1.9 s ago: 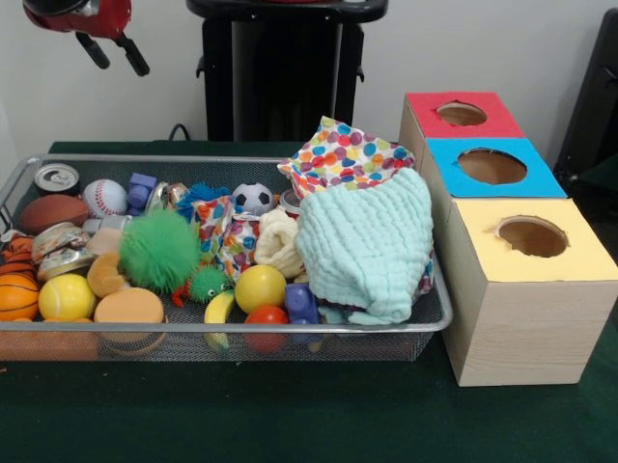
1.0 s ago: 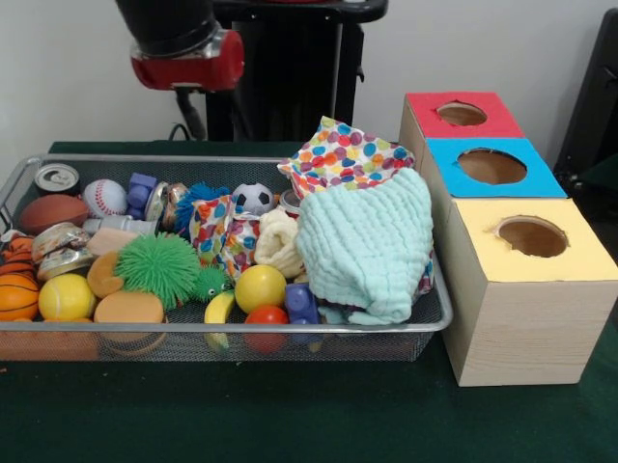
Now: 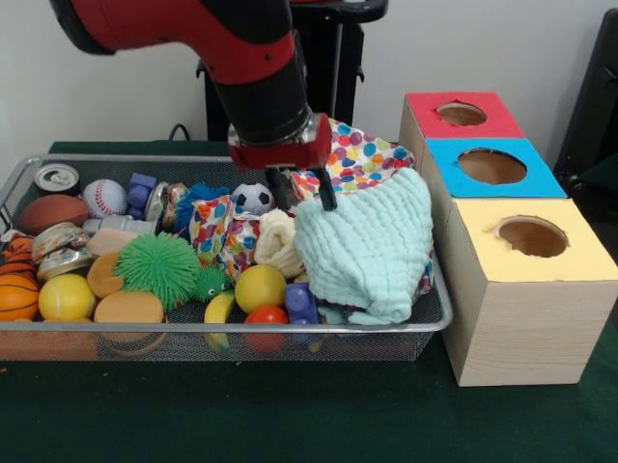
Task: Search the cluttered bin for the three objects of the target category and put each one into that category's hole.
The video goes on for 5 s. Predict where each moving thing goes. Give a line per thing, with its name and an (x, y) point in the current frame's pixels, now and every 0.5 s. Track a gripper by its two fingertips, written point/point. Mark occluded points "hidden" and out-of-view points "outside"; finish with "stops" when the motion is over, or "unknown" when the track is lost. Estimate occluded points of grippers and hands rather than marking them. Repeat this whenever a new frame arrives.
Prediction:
mint green cloth: (366, 246) (368, 253) (370, 259) (371, 263) (368, 264) (343, 260) (290, 253) (215, 245) (191, 240) (181, 233) (160, 225)
cream cloth: (281, 243) (285, 248) (291, 251) (296, 253) (294, 253) (277, 237) (228, 204) (128, 199) (94, 200) (87, 216) (54, 202)
small polka-dot paper: (226, 235) (230, 235) (233, 235) (235, 235) (234, 235) (221, 229) (192, 219) hidden hidden hidden hidden
smooth yellow ball: (261, 289) (263, 289) (266, 289) (266, 289) (261, 289) (245, 287) (222, 281) (193, 283) (185, 285) stops
red ball: (267, 329) (267, 329) (265, 329) (263, 330) (258, 330) (245, 329) (228, 327) (211, 328) stops
robot gripper: (285, 208)/(330, 208) (297, 244)/(338, 247) (305, 266)/(335, 269) (310, 277)/(329, 279) (307, 278)/(323, 280) (273, 249)/(292, 252) (200, 203)/(223, 208) (101, 192)/(126, 197) (67, 186)/(95, 189) (50, 173)/(81, 174) (20, 135)/(53, 137)

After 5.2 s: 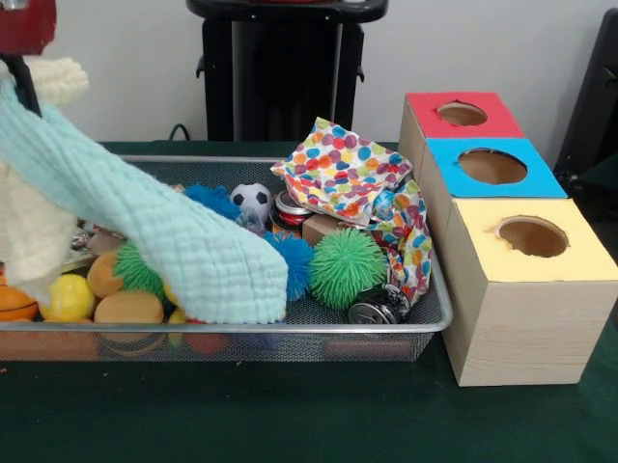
mint green cloth: (150, 221) (68, 251) (19, 260) (19, 207) (57, 128) (110, 130) (140, 178) (157, 220) stops
cream cloth: (34, 188) (2, 154) hidden hidden (15, 114) (58, 103) (79, 153) (83, 192) stops
robot gripper: (4, 114)/(37, 117) outside outside outside outside outside (73, 14)/(112, 18) (75, 22)/(132, 25) (129, 45)/(186, 48) (207, 93)/(261, 95) (242, 134)/(294, 135)

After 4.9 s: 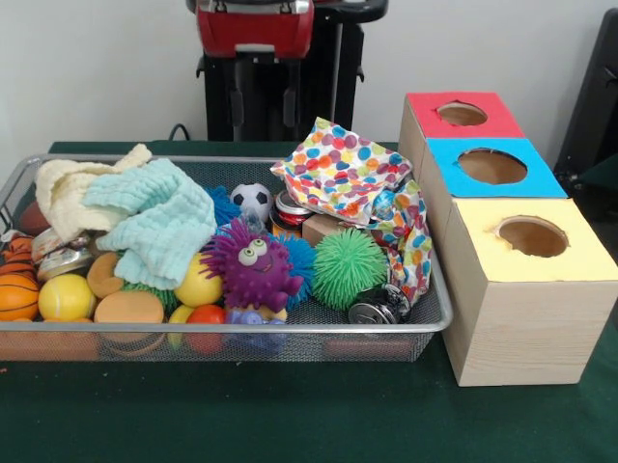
mint green cloth: (157, 220) (157, 220) (157, 220) (157, 220) (157, 220) (157, 220) (157, 220) (156, 220) (153, 223) (150, 230) (149, 231)
large polka-dot paper: (361, 193) (361, 193) (361, 193) (361, 198) (355, 203) (341, 201) (328, 195) (276, 155) (211, 162) (185, 166) (185, 179)
small soccer ball: (252, 203) (252, 203) (252, 203) (252, 203) (251, 203) (248, 200) (243, 194) (241, 193) hidden hidden hidden
globe ball: (386, 205) (386, 205) (386, 205) (388, 208) (386, 211) (378, 210) (370, 205) (379, 209) stops
robot gripper: (238, 124)/(290, 125) (261, 171)/(313, 174) (304, 201)/(351, 204) (340, 219)/(385, 216) (356, 233)/(395, 229) (344, 236)/(360, 236) (325, 232)/(337, 232) (246, 168)/(261, 168) (179, 169)/(197, 168) (159, 186)/(178, 185) (180, 211)/(200, 210)

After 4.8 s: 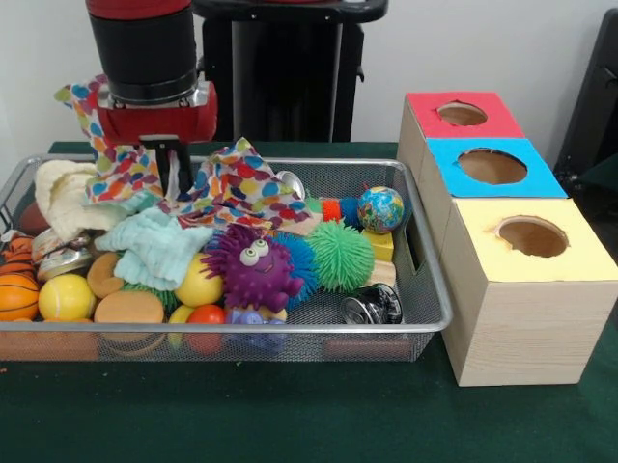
large polka-dot paper: (183, 174) (188, 188) (237, 211) (263, 223) (310, 230) (340, 228) (361, 223) (370, 217) (313, 183) (280, 127) (269, 112)
purple spiky toy: (252, 269) (257, 271) (289, 287) (304, 293) (323, 295) (334, 293) (342, 288) (346, 281) (350, 277) stops
smooth yellow ball: (198, 279) (200, 280) (213, 281) (215, 283) (235, 291) (244, 295) stops
globe ball: (380, 209) (380, 209) (380, 209) (380, 209) hidden hidden hidden hidden (375, 190) (379, 187) (380, 203)
robot gripper: (166, 197)/(186, 196) (201, 232)/(220, 231) (260, 253)/(278, 251) (288, 262)/(307, 259) (334, 268)/(351, 267) (360, 267)/(377, 266) (367, 264)/(402, 264) (369, 259)/(415, 259) (349, 199)/(367, 199) (326, 136)/(337, 137) (316, 119)/(328, 121)

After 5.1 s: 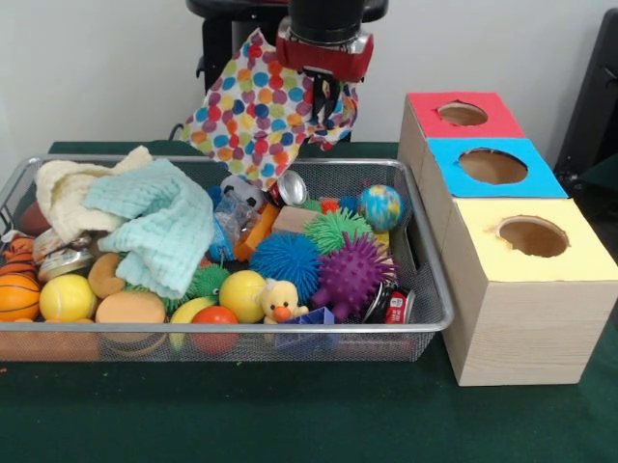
large polka-dot paper: (267, 111) (321, 144) (364, 156) (368, 172) stops
globe ball: (380, 207) (385, 225) stops
robot gripper: (315, 118)/(326, 120) (372, 158)/(383, 159) (414, 176)/(434, 176) (393, 169)/(433, 182) (376, 152)/(417, 165) (279, 116)/(316, 130) (206, 110)/(240, 126) (204, 150)/(240, 165) (222, 177)/(257, 190) (222, 183)/(260, 197) (220, 176)/(258, 189)

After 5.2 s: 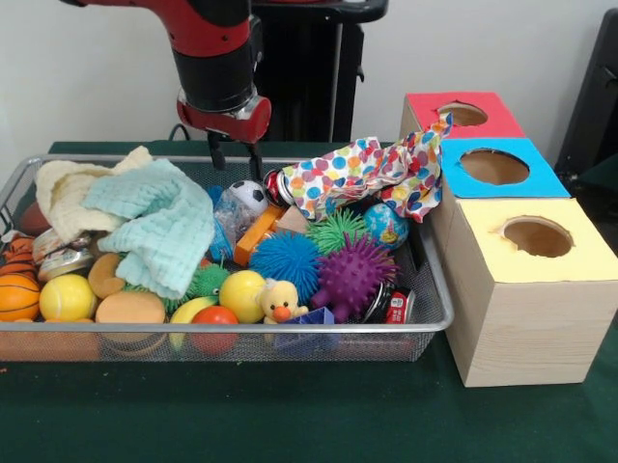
robot gripper: (219, 169)/(258, 181) (212, 176)/(253, 189) (207, 199)/(248, 209) (207, 219)/(242, 230) (222, 245)/(234, 249) (225, 254)/(237, 257) (211, 247)/(239, 254) (201, 234)/(242, 243) (206, 216)/(249, 226) (229, 194)/(271, 202) (230, 196)/(270, 205)

